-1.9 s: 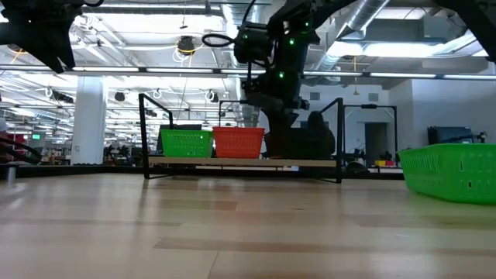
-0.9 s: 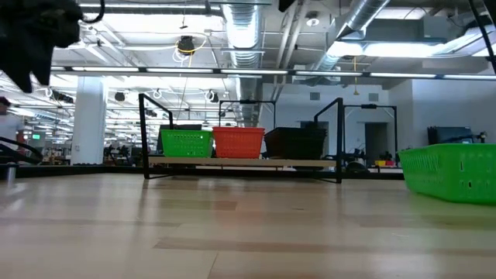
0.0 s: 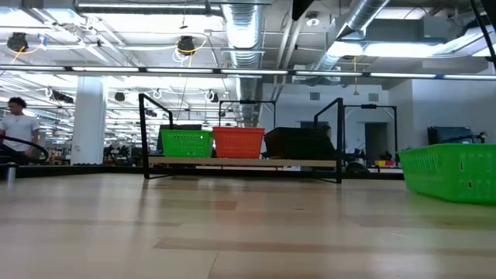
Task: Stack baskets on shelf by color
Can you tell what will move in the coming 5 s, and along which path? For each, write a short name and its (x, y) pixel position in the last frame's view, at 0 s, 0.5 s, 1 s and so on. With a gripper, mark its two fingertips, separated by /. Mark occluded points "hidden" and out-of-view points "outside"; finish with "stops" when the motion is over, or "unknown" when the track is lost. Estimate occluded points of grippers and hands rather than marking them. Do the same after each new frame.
red plastic basket: hidden hidden hidden hidden hidden hidden hidden hidden (171, 126) (190, 130) (189, 146)
robot's left gripper: outside outside outside outside outside outside outside outside (124, 126)/(124, 126) (197, 131)/(197, 131) (169, 156)/(169, 156)
robot's right gripper: (296, 21)/(297, 20) (288, 12)/(289, 12) outside outside outside outside outside stops

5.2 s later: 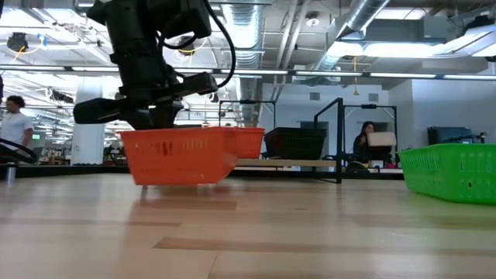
red plastic basket: (181, 156) (187, 164) (201, 166) (205, 166) (205, 166) (205, 166) (205, 166) (199, 166) (196, 142) (237, 48) (244, 62)
robot's left gripper: (167, 160)/(167, 160) (170, 159)/(178, 156) (210, 85)/(223, 73) outside (76, 39)/(73, 31) (64, 44)/(58, 41) (70, 43)/(64, 40) (70, 43)/(62, 40) (69, 43)/(61, 41) (69, 43)/(61, 40) (72, 42)/(71, 37)
robot's right gripper: outside outside outside outside outside (276, 48)/(289, 51) (245, 91)/(277, 95) (219, 145)/(256, 149) (249, 157)/(252, 157) (271, 32)/(272, 32) (258, 54)/(258, 54)

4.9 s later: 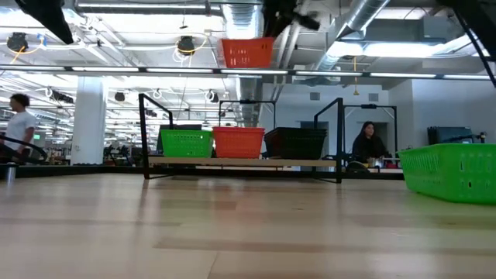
red plastic basket: (246, 53) (234, 100) (237, 113) (236, 113) (237, 112) (239, 113) (236, 122) (232, 132) (231, 136) stops
robot's right gripper: (263, 46)/(263, 47) (247, 95)/(248, 95) (255, 106)/(255, 106) (254, 105)/(254, 105) (254, 104)/(255, 105) (251, 104)/(257, 105) (247, 113)/(252, 115) (250, 121)/(256, 122) (275, 73)/(283, 78) outside outside

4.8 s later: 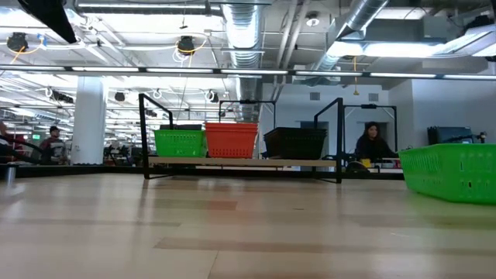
green plastic basket: hidden hidden hidden hidden hidden (453, 131) (294, 85) (286, 116) (278, 147) (268, 159) (259, 167)
robot's right gripper: (385, 3)/(406, 7) outside outside outside outside outside (237, 73)/(237, 73) (227, 125)/(228, 126) (222, 150)/(225, 151) (188, 126)/(207, 135) (179, 28)/(198, 46)

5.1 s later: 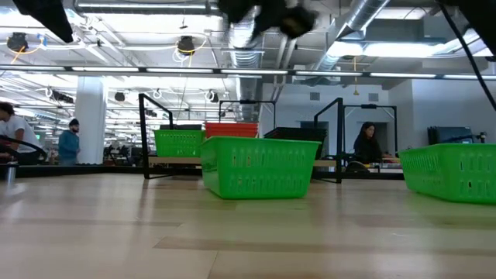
green plastic basket: (259, 167) (259, 167) (259, 167) (259, 167) (259, 167) (259, 167) (259, 167) (260, 167) (283, 168) (298, 168) (298, 168)
robot's left gripper: (71, 41)/(69, 35) (73, 40)/(73, 34) (71, 41)/(73, 33) (72, 72)/(83, 63) (120, 120)/(139, 107) (169, 126)/(185, 112) (187, 121)/(203, 106) (187, 135)/(204, 120) (241, 136)/(247, 132) (246, 130)/(249, 128) (256, 132)/(258, 130)
robot's right gripper: (216, 35)/(235, 49) (311, 47)/(331, 53) (402, 1)/(431, 8) (419, 24)/(431, 28) (388, 14)/(392, 19) (389, 13)/(393, 18) (388, 15)/(391, 19) (385, 15)/(387, 19) (381, 17)/(384, 21) (385, 14)/(386, 18) (385, 14)/(386, 18)

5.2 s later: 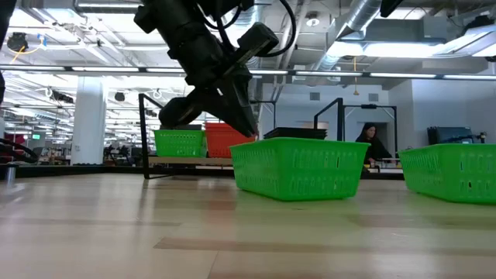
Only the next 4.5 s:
green plastic basket: (298, 168) (290, 168) (295, 168) (295, 168) (295, 168) (295, 161) (325, 156) (373, 168) (381, 170) (381, 170)
robot's left gripper: (252, 135)/(254, 134) (238, 126)/(240, 125) (262, 52)/(262, 50) (224, 110)/(218, 111) (247, 114)/(224, 119) (260, 130)/(237, 136) (271, 141)/(253, 150) (320, 51)/(311, 57) (308, 77)/(286, 86) (325, 101)/(305, 112)
robot's right gripper: (385, 14)/(385, 18) (385, 14)/(385, 18) (385, 14)/(386, 18) (385, 13)/(387, 18) (381, 11)/(384, 17) (380, 11)/(383, 16) (380, 9)/(384, 15) (381, 9)/(384, 15) outside/(388, 5) outside

